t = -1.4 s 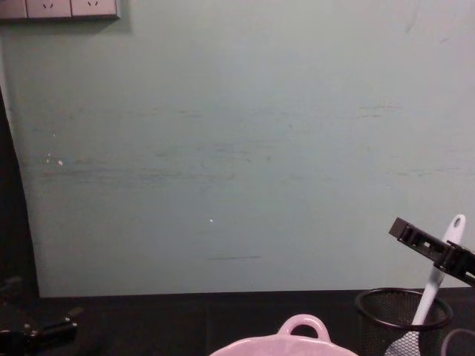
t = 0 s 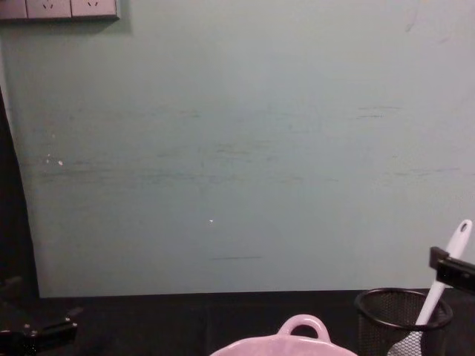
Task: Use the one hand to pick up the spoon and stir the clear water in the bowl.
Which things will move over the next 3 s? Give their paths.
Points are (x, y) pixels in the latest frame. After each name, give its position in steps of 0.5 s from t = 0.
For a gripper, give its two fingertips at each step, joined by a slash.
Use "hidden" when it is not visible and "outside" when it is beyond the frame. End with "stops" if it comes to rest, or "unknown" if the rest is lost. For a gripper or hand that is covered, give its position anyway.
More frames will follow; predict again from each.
robot's right gripper: (432, 257)/outside outside outside outside stops

